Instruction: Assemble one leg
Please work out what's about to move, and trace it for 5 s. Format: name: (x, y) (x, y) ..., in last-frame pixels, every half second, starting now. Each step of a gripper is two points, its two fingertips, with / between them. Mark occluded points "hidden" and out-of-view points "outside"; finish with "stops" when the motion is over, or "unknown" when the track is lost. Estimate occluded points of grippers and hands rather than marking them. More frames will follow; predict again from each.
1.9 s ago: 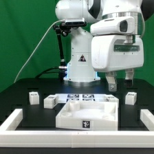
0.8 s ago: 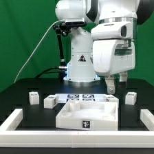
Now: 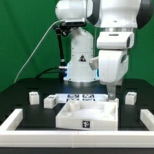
white square tabletop: (88, 115) (88, 115) (88, 115) (88, 115) (88, 115) (88, 116) (86, 116) (85, 116) (95, 118) (104, 119) (113, 120)
gripper: (113, 99)/(117, 93) (105, 103)/(109, 97) (103, 105)/(107, 98) (100, 106)/(104, 99) (95, 110)/(98, 103) (94, 112)/(96, 107) (95, 110)/(95, 109) (95, 110)/(95, 109) (99, 110)/(99, 109) (99, 110)/(99, 110) (112, 113)/(112, 112)

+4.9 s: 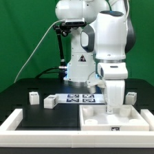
white square tabletop: (112, 120) (116, 121) (119, 122) stops
gripper: (110, 113)/(109, 112) (116, 115)/(116, 114) (116, 116)/(116, 114) (118, 119)/(115, 111) (118, 117)/(115, 109) (118, 91)/(119, 87) (114, 91)/(123, 87) (111, 91)/(129, 89) (118, 90)/(139, 90) (119, 90)/(139, 90) (116, 90)/(136, 90)

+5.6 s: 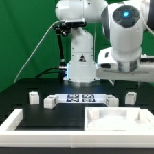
white table leg with tags: (131, 98) (131, 98) (131, 98) (131, 98) (129, 98) (128, 91) (129, 76) (131, 74) (134, 73) (136, 74) (136, 78)
gripper: (118, 85)/(136, 86) (121, 90)/(140, 92) (122, 96)/(141, 98) (122, 96)/(138, 98) (126, 96)/(134, 97) (123, 90)/(131, 90) (125, 76)/(134, 76) (125, 81)/(134, 80) (128, 74)/(137, 73) (130, 77)/(140, 76) (130, 78)/(140, 77)

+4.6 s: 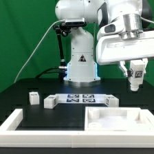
white table leg with tags: (136, 75) (136, 78) (138, 82) (140, 88) (143, 99) (144, 102) (144, 106) (145, 109) (143, 111) stops
gripper: (131, 77)/(140, 76) (130, 80)/(140, 79) (131, 86)/(142, 86) (131, 93)/(142, 92) (135, 101)/(146, 100) (136, 105)/(146, 104) (136, 108)/(147, 107) (137, 111)/(148, 110) (136, 115)/(147, 114) (135, 115)/(147, 114) (129, 116)/(152, 114)

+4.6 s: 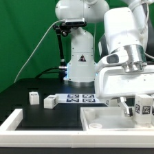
white square tabletop: (116, 122) (116, 122) (116, 122) (116, 122) (116, 122) (116, 122) (118, 121) (120, 121) (120, 122) stops
gripper: (132, 116)/(149, 114) (129, 116)/(152, 114) (134, 95)/outside (133, 99)/outside (131, 104)/outside (134, 105)/(152, 101) (138, 104)/(150, 102) (136, 104)/(149, 104) (137, 104)/(147, 105) (137, 103)/(147, 105) (130, 104)/outside

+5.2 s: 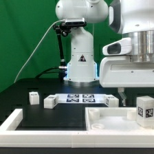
gripper: (130, 106)/outside (130, 108)/outside (136, 108)/(151, 108) (140, 109)/(152, 110) (146, 108)/(153, 111) (142, 107)/(153, 112) (135, 107)/outside (129, 109)/outside (134, 110)/(151, 110) (137, 110)/(150, 111) (143, 110)/(152, 112)

